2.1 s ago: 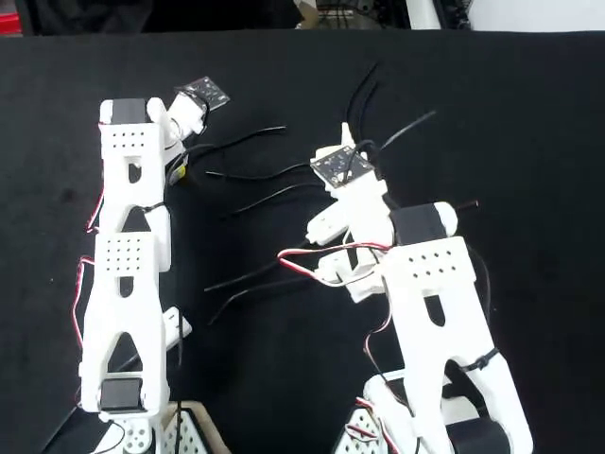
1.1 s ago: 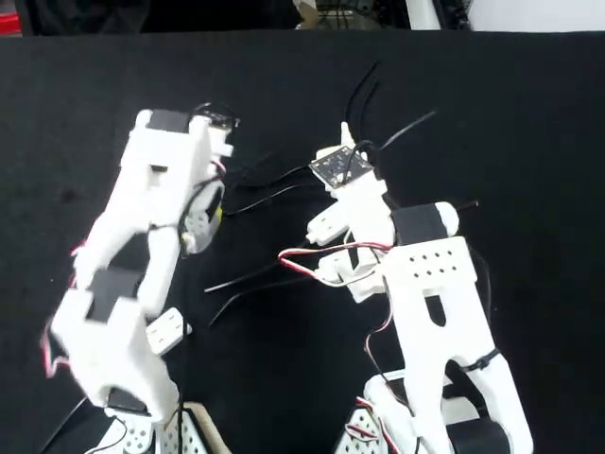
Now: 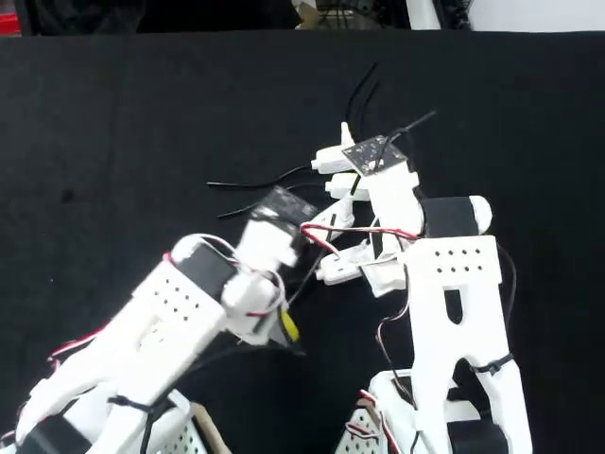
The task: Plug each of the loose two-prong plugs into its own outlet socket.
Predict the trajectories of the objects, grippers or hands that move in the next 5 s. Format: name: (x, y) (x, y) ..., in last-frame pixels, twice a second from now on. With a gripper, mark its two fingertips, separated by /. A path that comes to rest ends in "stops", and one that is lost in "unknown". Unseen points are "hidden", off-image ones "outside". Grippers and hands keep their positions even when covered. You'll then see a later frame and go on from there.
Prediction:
white two-prong plug with black cord: (262, 331) (260, 333) (260, 333) (261, 337) (264, 344) (276, 323) (283, 313) (283, 321) (282, 325) (279, 327) (258, 300)
left gripper: (297, 341)/(265, 322) (206, 305)/(168, 295) (170, 307)/(129, 304) (175, 308)/(132, 308) (175, 308)/(133, 309) (176, 308)/(133, 309) (176, 308)/(133, 309) (176, 308)/(133, 309) (176, 308)/(133, 309) (176, 308)/(133, 309) (179, 304)/(134, 303)
right gripper: (372, 244)/(392, 238) (304, 275)/(330, 267) (266, 309)/(295, 301) (254, 325)/(282, 317) (256, 333)/(275, 327) (266, 316)/(280, 310) (272, 309)/(285, 300) (272, 317)/(285, 308) (271, 321)/(283, 312) (267, 325)/(278, 314) (248, 300)/(260, 290)

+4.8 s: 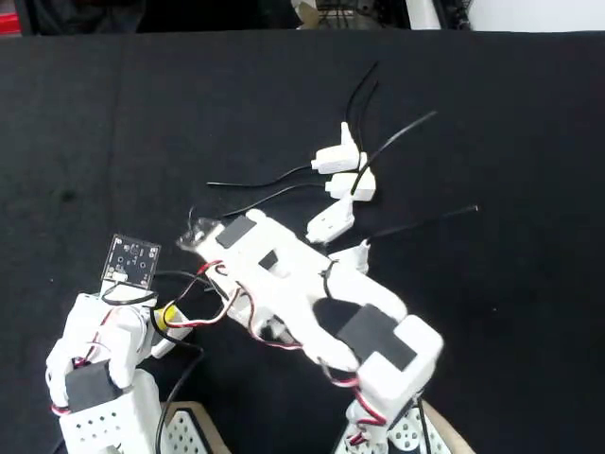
white two-prong plug with black cord: (277, 326) (230, 262) (220, 254) (224, 261) (220, 263) hidden hidden hidden hidden hidden hidden
white outlet socket with black cord: (169, 332) (172, 332) (172, 332) (172, 332) (172, 332) (172, 332) (172, 332) (172, 332) (172, 332) (172, 332) (165, 320)
left gripper: (176, 307)/(133, 309) (183, 298)/(136, 294) (221, 282)/(159, 266) (225, 278)/(168, 259) (205, 246)/(138, 245) (181, 288)/(135, 280) (158, 329)/(132, 316) (174, 351)/(147, 325) (187, 366)/(159, 332) (185, 352)/(163, 330) (177, 324)/(157, 308)
right gripper: (265, 323)/(276, 313) (222, 265)/(236, 256) (203, 252)/(227, 242) (208, 257)/(230, 247) (204, 266)/(228, 253) (278, 235)/(297, 226) (352, 204)/(367, 199) (349, 194)/(364, 189) (348, 185)/(363, 180) stops

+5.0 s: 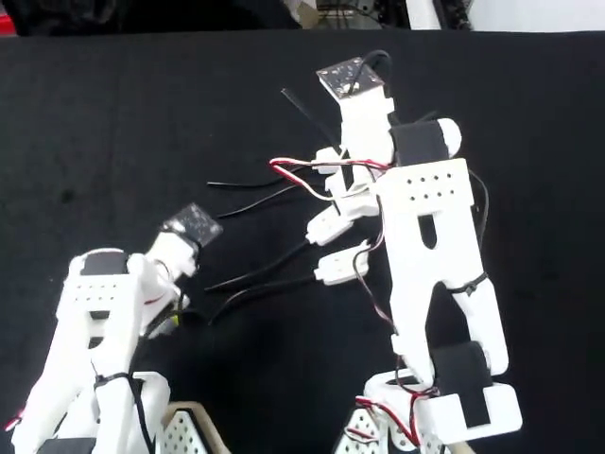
white two-prong plug with black cord: hidden hidden hidden hidden hidden hidden hidden (211, 290) (210, 294) (216, 297) (222, 297)
white outlet socket with black cord: (165, 320) (189, 305) (201, 306) (201, 305) (201, 305) (201, 305) (201, 305) (203, 306) (209, 311) (212, 312) (214, 311)
left gripper: (177, 324)/(157, 308) (211, 307)/(189, 293) (217, 318)/(194, 299) (233, 332)/(192, 296) (130, 281)/(91, 284) (130, 289)/(94, 292) (131, 297)/(98, 300) (134, 304)/(103, 305) (141, 309)/(110, 308) (146, 312)/(113, 309) (154, 312)/(121, 305)
right gripper: (352, 184)/(367, 179) (352, 184)/(367, 179) (355, 182)/(371, 177) (352, 184)/(367, 179) (248, 254)/(260, 244) (231, 267)/(244, 257) (215, 280)/(227, 269) (205, 289)/(217, 279) (204, 294)/(216, 284) (202, 298)/(218, 285) (258, 266)/(276, 252)

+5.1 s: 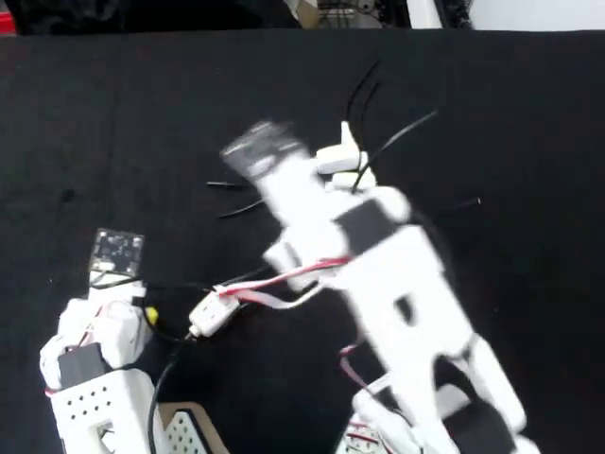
left gripper: (156, 311)/(123, 304) (173, 294)/(139, 286) (174, 296)/(147, 290) (172, 304)/(154, 299) (170, 310)/(159, 306) stops
right gripper: (277, 255)/(295, 241) (355, 261)/(377, 255) (371, 276)/(392, 271) (372, 293)/(389, 289) (372, 307)/(388, 303) stops

